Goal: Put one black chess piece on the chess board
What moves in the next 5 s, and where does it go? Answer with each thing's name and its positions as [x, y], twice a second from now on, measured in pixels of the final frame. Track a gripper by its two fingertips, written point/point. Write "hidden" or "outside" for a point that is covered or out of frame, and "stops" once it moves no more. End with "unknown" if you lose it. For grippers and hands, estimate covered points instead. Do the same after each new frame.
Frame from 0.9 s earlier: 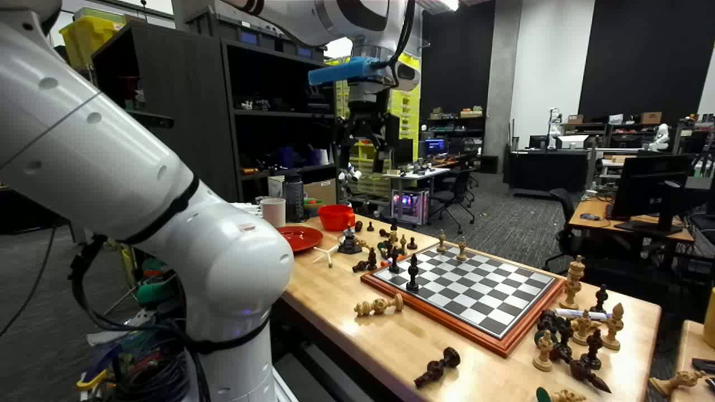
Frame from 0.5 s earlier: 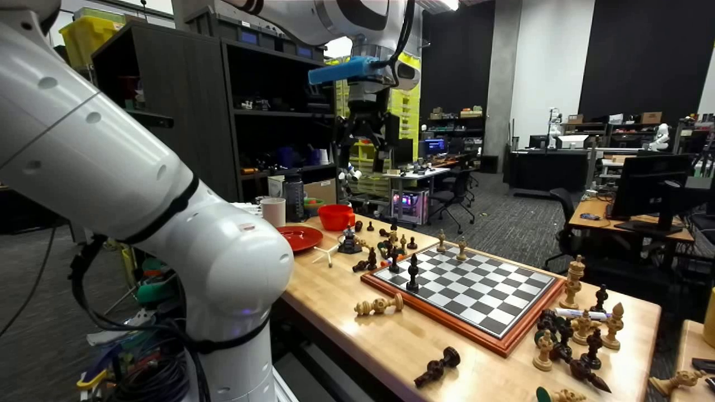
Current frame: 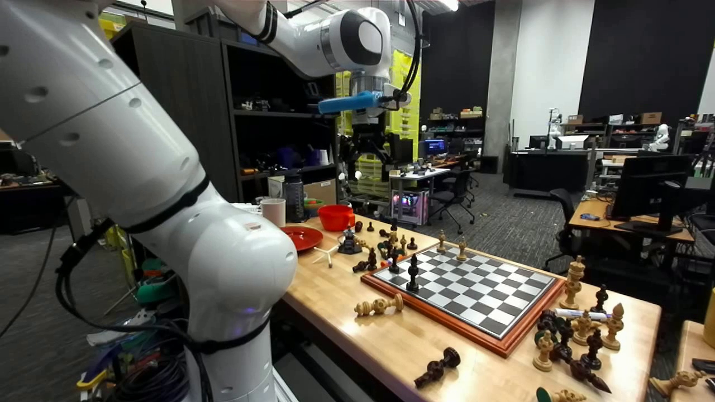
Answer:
gripper: [385, 184]/[354, 182] [389, 203]/[359, 200] [389, 211]/[360, 207] [393, 229]/[365, 224] [401, 241]/[374, 234] [401, 246]/[378, 240] [389, 248]/[382, 245] [380, 245]/[376, 243] [389, 243]/[370, 237] [394, 241]/[368, 233] [388, 247]/[374, 243]

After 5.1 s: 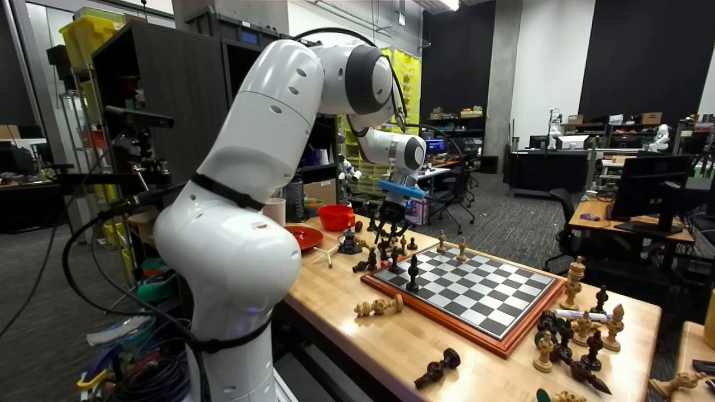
black chess piece: [384, 250] [383, 247] [389, 230] [399, 227] [404, 239] [404, 252] [406, 262] [411, 264] [416, 269] stops
gripper: [386, 248]/[375, 244] [385, 246]/[378, 244] [389, 226]/[382, 224] [404, 221]/[396, 219] [406, 242]/[399, 239] [404, 256]/[397, 251] [409, 261]/[402, 257] [415, 263]/[408, 259] [419, 264]/[412, 260] [420, 267]/[413, 263] [428, 269]/[412, 260]

